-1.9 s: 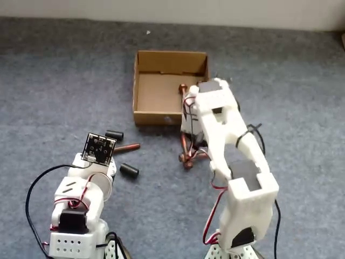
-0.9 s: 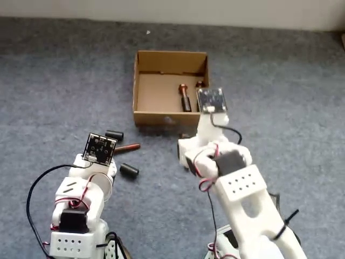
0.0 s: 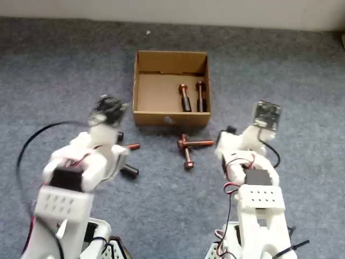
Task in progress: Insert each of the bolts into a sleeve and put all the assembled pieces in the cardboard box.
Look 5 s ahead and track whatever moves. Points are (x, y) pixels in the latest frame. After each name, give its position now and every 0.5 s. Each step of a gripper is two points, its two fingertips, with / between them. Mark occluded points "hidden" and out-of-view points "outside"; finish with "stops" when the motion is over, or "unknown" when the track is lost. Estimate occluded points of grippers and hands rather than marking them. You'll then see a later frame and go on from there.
copper bolt: (195, 144) (195, 144) (196, 144) (198, 151) hidden hidden hidden (142, 120) (119, 140) (137, 163) (137, 163)
black sleeve: (230, 132) (249, 132) stops
black sleeve: (129, 170) hidden (129, 170) (129, 170) hidden hidden hidden (129, 170) (129, 170) (134, 199) (134, 199)
left gripper: (107, 139)/(120, 144) (158, 133)/(170, 142) (180, 136)/(188, 146) (183, 140)/(189, 149) (183, 140)/(189, 148) (182, 139)/(188, 145) (182, 138)/(188, 143) (135, 126)/(142, 128) (114, 135)/(127, 124) (101, 134)/(114, 120) (116, 136)/(129, 142)
right gripper: (224, 132)/(235, 135) (242, 130)/(253, 136) stops

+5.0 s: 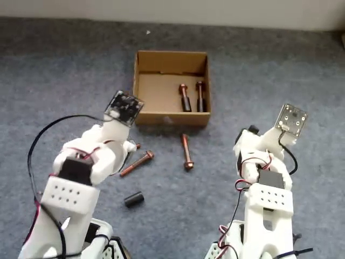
copper bolt: (137, 163) (137, 163) (139, 165) hidden hidden (136, 117) (139, 124) (142, 130) (146, 133) (149, 138) (152, 142)
black sleeve: (251, 132) (251, 132) (251, 132) (236, 133) (207, 135) (175, 146) (161, 150) (154, 152) (156, 149) stops
left gripper: (116, 136)/(129, 142) (139, 147)/(149, 156) (139, 158)/(146, 164) (141, 146)/(147, 151) (141, 125)/(149, 128) (132, 110)/(144, 113) (133, 117)/(148, 119) (134, 123)/(150, 123) (136, 126)/(153, 127) (138, 131)/(155, 132) (143, 135)/(161, 140)
right gripper: (244, 130)/(256, 137) (244, 130)/(256, 137) (244, 130)/(256, 137) (229, 132)/(241, 136) (199, 135)/(213, 137) (168, 147)/(181, 144) (154, 155)/(164, 145) (147, 158)/(156, 144) (149, 155)/(159, 141) stops

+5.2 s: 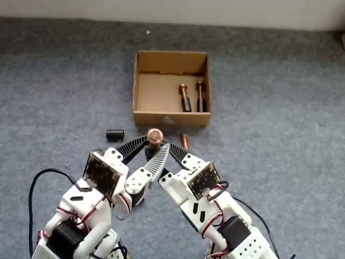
copper bolt with black sleeve: (185, 98) (185, 98) (185, 98) (185, 98) (185, 98) (178, 97) (160, 96) (144, 96) (141, 96) stops
copper bolt with black sleeve: (201, 97) (201, 97) (201, 97) (201, 97) (201, 97) hidden (195, 97) (191, 97) stops
copper bolt: (155, 142) (160, 148) (165, 149) (184, 131) (195, 89) (191, 90) (175, 98) (158, 98) (152, 98) stops
black sleeve: (156, 148) (159, 148) (165, 149) (184, 132) (195, 90) (192, 90) (175, 96) (158, 97) (152, 98) stops
left gripper: (148, 137)/(169, 144) (132, 125)/(153, 132) (103, 144)/(112, 145) (104, 148)/(111, 149) (104, 148)/(111, 149) (99, 147)/(106, 148) (87, 146)/(95, 147) (77, 147)/(85, 147) (69, 148)/(76, 148) (63, 149)/(70, 148) (63, 149)/(70, 148)
right gripper: (147, 149)/(162, 140) (151, 150)/(165, 137) (157, 148)/(172, 140) (175, 131)/(191, 126) (187, 88)/(202, 88) (187, 91)/(204, 88) (172, 126)/(186, 116) (146, 194)/(149, 179) (141, 209)/(142, 192) (140, 205)/(142, 192) (145, 200)/(148, 188)

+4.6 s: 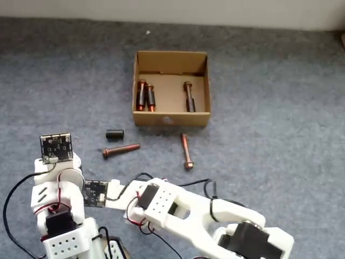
black sleeve: hidden hidden hidden hidden hidden hidden (213, 142) (231, 139) (240, 136) (244, 135) (253, 137)
left gripper: (61, 149)/(69, 148) (63, 149)/(70, 148) (65, 149)/(72, 148) (66, 148)/(73, 148) (66, 148)/(73, 148) (66, 148)/(74, 148) (70, 147)/(78, 147) (98, 143)/(108, 148) (116, 141)/(127, 148) (128, 139)/(138, 148) (155, 131)/(157, 147)
right gripper: (140, 204)/(142, 192) (146, 199)/(150, 187) (152, 194)/(158, 183) (158, 191)/(164, 181) (163, 185)/(170, 176) (175, 158)/(184, 151) (207, 144)/(219, 142) (224, 139)/(236, 140) (234, 136)/(246, 139) (238, 134)/(250, 138) (246, 134)/(258, 140)

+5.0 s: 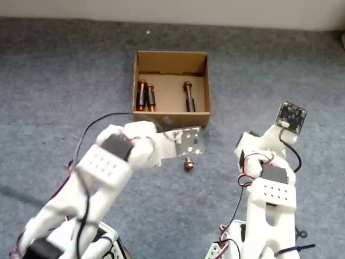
copper bolt: (187, 152) (188, 151) (190, 150) (192, 150) (193, 151) hidden hidden hidden (133, 119) (130, 120) (132, 123)
black sleeve: (253, 137) (268, 138) (284, 140) (286, 138) (286, 138) (271, 135) (252, 131) (233, 128) (197, 141) (175, 149) (164, 151)
left gripper: (155, 131)/(157, 147) (168, 139)/(173, 153) (182, 147)/(188, 159) (186, 148)/(193, 158) (190, 151)/(197, 156) (179, 143)/(186, 147) (164, 133)/(172, 137) (149, 122)/(157, 127) (131, 115)/(144, 118) (124, 114)/(138, 115) (125, 117)/(140, 116)
right gripper: (246, 134)/(258, 140) (262, 136)/(273, 142) (278, 137)/(288, 145) (280, 135)/(290, 143) (280, 135)/(291, 142) (265, 132)/(276, 138) (245, 129)/(258, 133) (226, 125)/(240, 128) (189, 141)/(203, 140) (167, 149)/(181, 146) (156, 153)/(170, 147)

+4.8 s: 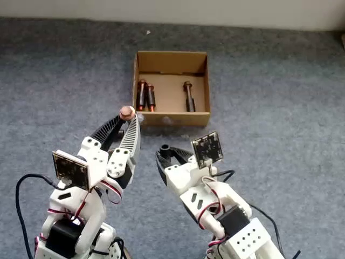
copper bolt with black sleeve: (189, 97) (189, 97) (189, 97) (189, 97) (189, 97) (189, 97) (189, 97) hidden hidden hidden (172, 98)
copper bolt: (129, 121) (138, 126) (146, 132) (148, 133) (152, 137) (157, 142) (171, 135) (179, 110) (187, 85) (194, 79) hidden
black sleeve: (165, 152) (162, 151) (159, 149) (157, 149) (158, 149) (160, 147) (171, 136) (179, 111) (187, 86) (194, 81) hidden
left gripper: (121, 115)/(136, 113) (130, 120)/(145, 120) (138, 125)/(153, 126) (139, 126)/(155, 126) (144, 129)/(161, 132) (140, 130)/(163, 139) (118, 129)/(137, 134) (107, 137)/(121, 140) (96, 144)/(106, 146) (89, 148)/(96, 149) (82, 149)/(91, 151)
right gripper: (157, 153)/(171, 148) (155, 153)/(167, 146) (152, 153)/(163, 143) (150, 153)/(161, 141) (150, 152)/(162, 142) (151, 148)/(166, 140) (164, 135)/(179, 128) (172, 110)/(187, 105) (179, 85)/(195, 81) (187, 80)/(201, 79) (188, 80)/(207, 76)

